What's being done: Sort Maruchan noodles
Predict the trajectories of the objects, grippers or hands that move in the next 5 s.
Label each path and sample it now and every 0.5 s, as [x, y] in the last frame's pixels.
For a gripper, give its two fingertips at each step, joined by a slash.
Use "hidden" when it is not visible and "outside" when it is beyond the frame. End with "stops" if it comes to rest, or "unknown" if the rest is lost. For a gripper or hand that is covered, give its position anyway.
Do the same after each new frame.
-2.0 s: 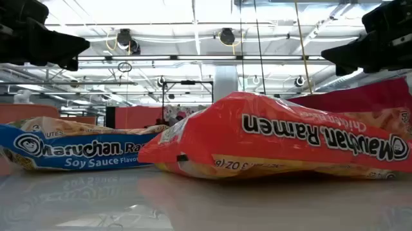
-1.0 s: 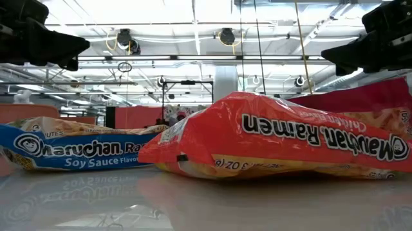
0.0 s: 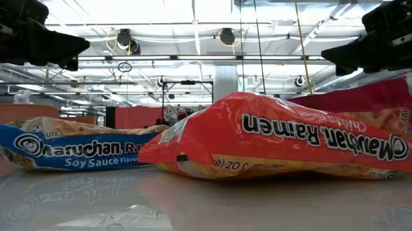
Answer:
robot's left gripper: [88, 46]/[84, 43] [88, 46]/[84, 43] [88, 46]/[84, 43] [88, 46]/[84, 43] [88, 46]/[84, 43] [88, 46]/[84, 43] [88, 44]/[84, 42] [88, 43]/[84, 40] [87, 42]/[83, 39] [78, 21]/[72, 15] outside
robot's right gripper: [325, 63]/[325, 63] [325, 64]/[325, 64] [325, 64]/[325, 64] [324, 63]/[324, 63] [322, 41]/[322, 41] [322, 28]/[322, 28] outside outside [283, 13]/[283, 13] [289, 31]/[289, 31] [302, 77]/[302, 77]

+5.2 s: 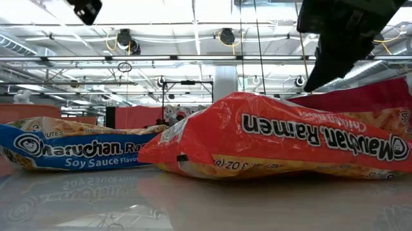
dark red ramen packet: hidden hidden hidden hidden hidden hidden hidden hidden [245, 101] [240, 86] hidden
robot's left gripper: outside outside [139, 5]/[136, 0] outside outside outside outside outside [129, 4]/outside [154, 30]/[152, 27] [198, 43]/[201, 34]
robot's right gripper: [307, 91]/[307, 91] [316, 109]/[316, 109] [310, 117]/[308, 114] [304, 134]/[302, 130] [297, 126]/[296, 125] [297, 128]/[295, 124] [302, 139]/[301, 136] [290, 132]/[290, 132] [258, 90]/[258, 90] [242, 51]/[242, 51] [239, 38]/[239, 38]

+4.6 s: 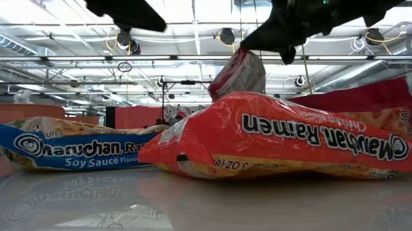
dark red ramen packet: [239, 81] hidden hidden hidden hidden hidden hidden hidden hidden hidden [222, 94]
robot's left gripper: [168, 31]/[166, 27] [202, 46]/[207, 36] [205, 56]/[207, 48] [205, 61]/[203, 53] [205, 61]/[203, 54] [203, 65]/[200, 58] [203, 65]/[202, 57] stops
robot's right gripper: [241, 45]/[241, 45] [241, 41]/[241, 41] [255, 55]/[255, 55] [283, 99]/[279, 98] [283, 122]/[276, 119] [276, 106]/[265, 105] [289, 85]/[276, 81] [320, 122]/[298, 113] [310, 141]/[291, 131] [281, 126]/[281, 126] [243, 65]/[243, 65]

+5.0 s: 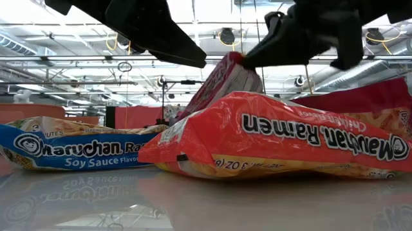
dark red ramen packet: [222, 94] [223, 89] [222, 84] [222, 81] [222, 78] [222, 71] [222, 70] [219, 66] [212, 57] [196, 45] [167, 51]
robot's left gripper: [205, 65]/[204, 59] [202, 62]/[202, 58] [201, 66]/[207, 62] [216, 76]/[227, 71] [220, 86]/[230, 84] [224, 80]/[229, 80] [222, 74]/[227, 77] [222, 70]/[228, 74] [220, 61]/[226, 63] [198, 44]/[201, 43] [165, 49]/[169, 49]
robot's right gripper: [243, 65]/[243, 65] [237, 55]/[237, 55] [235, 54]/[235, 54] [233, 51]/[233, 51] [232, 47]/[232, 47] [230, 42]/[230, 42] [232, 47]/[232, 47] [232, 47]/[232, 47] [251, 36]/[252, 41] [264, 25]/[264, 33] outside

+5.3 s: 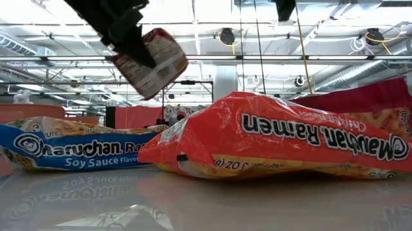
dark red ramen packet: [150, 64] [121, 68] [95, 68] [71, 61] [59, 69] hidden hidden hidden hidden hidden hidden
robot's left gripper: [150, 66]/[154, 66] [122, 71]/[126, 72] [100, 68]/[104, 69] [71, 60]/[74, 60] [59, 68]/[63, 69] [41, 86]/[52, 91] [47, 90]/[59, 95] [89, 94]/[97, 95] [111, 92]/[118, 90] [109, 89]/[114, 85] [123, 76]/[127, 69]
robot's right gripper: outside [235, 0]/[236, 15] [235, 6]/[236, 20] [233, 10]/[234, 23] [234, 13]/[235, 25] [233, 16]/[235, 27] [235, 25]/[237, 36] [236, 29]/[238, 41] [218, 37]/[221, 48] [201, 100]/[205, 104] [202, 128]/[206, 128]

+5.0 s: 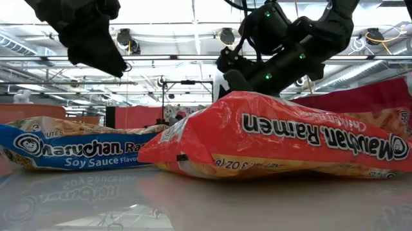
dark red ramen packet: hidden hidden hidden hidden [173, 114] [182, 108] [193, 100] [205, 92] [205, 92] [208, 87] [225, 87]
blue ramen packet: hidden hidden hidden hidden [173, 114] [182, 108] [193, 100] [205, 92] [205, 92] [208, 87] [225, 87]
robot's left gripper: [123, 76]/[127, 69] [126, 73]/[129, 67] [126, 73]/[130, 67] [126, 73]/[131, 67] [140, 80]/[145, 75] [143, 78]/[147, 71] [154, 71]/[157, 56] [188, 72]/[186, 58] [194, 62]/[195, 52] [195, 67]/[191, 56] [202, 111]/[189, 106]
robot's right gripper: [202, 128]/[206, 128] [208, 157]/[213, 153] [203, 162]/[206, 161] [201, 153]/[201, 153] [197, 108]/[197, 108] [204, 63]/[204, 63] [207, 53]/[207, 53] [218, 64]/[218, 64] [218, 63]/[218, 63] [218, 57]/[218, 57] [220, 51]/[220, 51]

